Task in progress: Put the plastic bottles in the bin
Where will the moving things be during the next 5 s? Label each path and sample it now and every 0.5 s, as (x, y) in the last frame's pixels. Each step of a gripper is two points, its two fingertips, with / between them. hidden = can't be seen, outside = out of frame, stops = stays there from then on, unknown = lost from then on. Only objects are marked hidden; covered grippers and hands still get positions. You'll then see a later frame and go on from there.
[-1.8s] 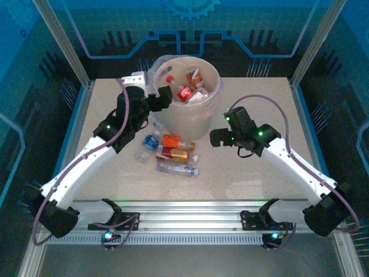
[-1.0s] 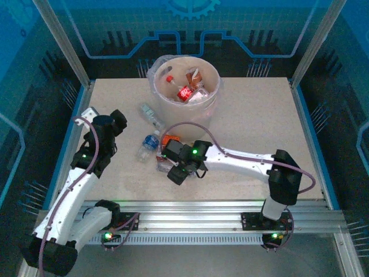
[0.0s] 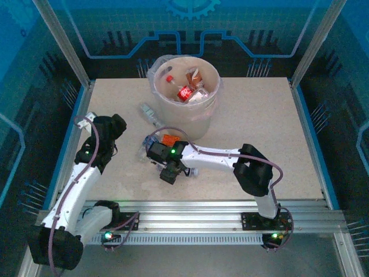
clear bottle with white cap: (177, 169) (177, 171) (177, 175) (175, 176) (173, 159) (178, 110) (179, 89) (180, 80) (181, 85) (172, 92) (172, 92)
robot's left gripper: (99, 135)/(115, 120) (100, 135)/(116, 120) (100, 135)/(116, 120) (100, 135)/(116, 120) (100, 135)/(116, 120) (100, 134)/(116, 119) (105, 133)/(120, 118) (108, 133)/(124, 119) (110, 133)/(125, 119) (113, 133)/(128, 119) (119, 132)/(134, 120)
robot's right gripper: (170, 177)/(178, 162) (171, 179)/(179, 164) (172, 183)/(178, 168) (172, 181)/(175, 173) (166, 168)/(170, 159) (172, 102)/(179, 94) (166, 63)/(174, 58) (173, 82)/(181, 79) (172, 88)/(189, 81) (175, 79)/(192, 72) (170, 82)/(187, 74)

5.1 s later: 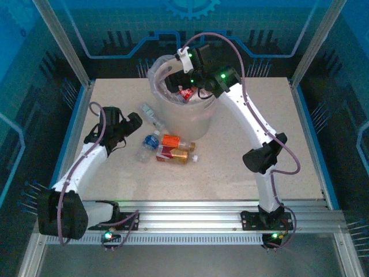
blue-label water bottle: (148, 147) (148, 147) (146, 146) (144, 146) (142, 145) (136, 145) (132, 140) (129, 116) (147, 77) (172, 66) (183, 74)
robot's left gripper: (121, 132)/(137, 120) (131, 140)/(150, 133) (134, 147)/(154, 143) (134, 148)/(153, 145) (135, 147)/(148, 144) (130, 151)/(145, 145) (131, 147)/(141, 142) (122, 119)/(132, 113) (146, 73)/(157, 70) (172, 67)/(182, 65) (179, 77)/(189, 76)
robot's right gripper: (169, 82)/(188, 74) (189, 89)/(212, 81) (207, 99)/(231, 94) (210, 103)/(234, 99) (210, 105)/(234, 100) (210, 105)/(234, 101) (213, 107)/(237, 103) (227, 111)/(252, 110) (230, 112)/(255, 112) stops

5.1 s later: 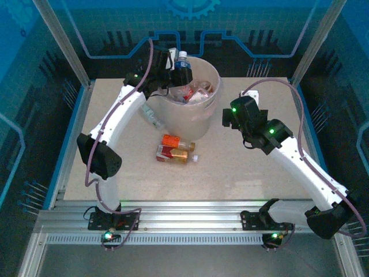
blue-label water bottle: (183, 74) (188, 86) stops
robot's left gripper: (179, 78)/(190, 76) (178, 81)/(196, 79) (174, 77)/(188, 75) (180, 83)/(189, 82) (178, 82)/(191, 82) (145, 81)/(168, 79) (97, 118)/(116, 105) (94, 124)/(112, 109) stops
robot's right gripper: (230, 112)/(255, 113) (230, 113)/(255, 114) (229, 113)/(254, 114) (228, 113)/(253, 114) (221, 118)/(245, 115) (191, 139)/(212, 126) (170, 162)/(183, 142) (165, 166)/(175, 146) (165, 164)/(174, 146) (164, 167)/(172, 149) (167, 172)/(175, 154)

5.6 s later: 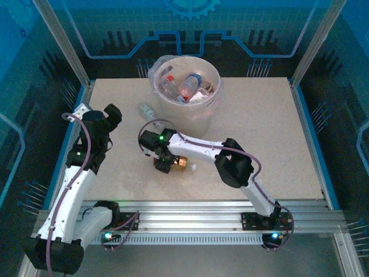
red and gold bottle: (174, 163) (173, 113) (184, 75) (194, 65) (197, 70) (199, 72) stops
robot's left gripper: (94, 124)/(110, 108) (95, 124)/(112, 109) (103, 124)/(119, 110) (106, 122)/(122, 108) (107, 121)/(124, 108) (107, 121)/(124, 107) (108, 121)/(125, 108) (109, 121)/(125, 108) (109, 121)/(125, 107) (109, 119)/(126, 106) (119, 117)/(135, 105)
robot's right gripper: (166, 168)/(172, 156) (157, 119)/(168, 108) (175, 68)/(189, 61) (182, 61)/(195, 55) (189, 68)/(202, 62) (188, 68)/(208, 57) (187, 61)/(204, 52) (188, 56)/(202, 51) (188, 58)/(197, 55) (189, 60)/(199, 57) (187, 68)/(207, 60)

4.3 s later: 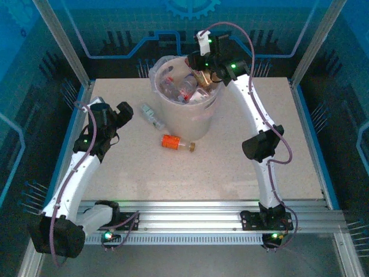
clear bottle with pale green label: (152, 117) (152, 117) (152, 117) (151, 117) (151, 117) (148, 115) (136, 109) (123, 84) (149, 59) (171, 67) (173, 75)
robot's left gripper: (108, 120)/(125, 107) (114, 116)/(130, 104) (126, 117)/(141, 106) (135, 117)/(149, 106) (139, 116)/(152, 104) (141, 117)/(149, 109) (128, 111)/(137, 105) (112, 76)/(124, 73) (141, 41)/(155, 43) (172, 56)/(183, 60) (170, 61)/(182, 67)
robot's right gripper: (190, 59)/(199, 56) (187, 66)/(203, 59) (195, 65)/(216, 58) (205, 98)/(227, 90) (212, 117)/(236, 108) (215, 116)/(239, 108) (216, 116)/(241, 109) (217, 117)/(242, 110) (216, 119)/(240, 112) stops

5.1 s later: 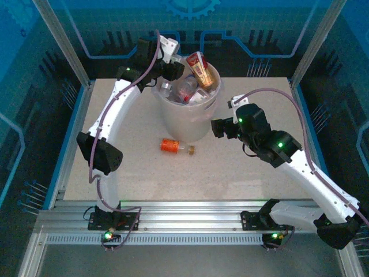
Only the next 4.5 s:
orange-label bottle: (176, 147) (176, 147) (176, 147) (176, 147) hidden hidden (176, 148) (176, 152) (174, 146) (174, 120)
robot's left gripper: (170, 62)/(181, 67) (167, 61)/(185, 70) (166, 60)/(185, 68) (142, 57)/(166, 62) (97, 108)/(121, 99) (80, 119)/(102, 105) (81, 119)/(103, 105) (83, 118)/(105, 104) (84, 118)/(106, 104) (89, 116)/(112, 104)
robot's right gripper: (217, 120)/(241, 114) (217, 120)/(241, 114) (214, 122)/(238, 115) (194, 143)/(213, 128) (177, 162)/(187, 143) (167, 162)/(174, 143) (167, 157)/(175, 139) (167, 160)/(173, 146) (164, 161)/(167, 152) (155, 128)/(162, 117)

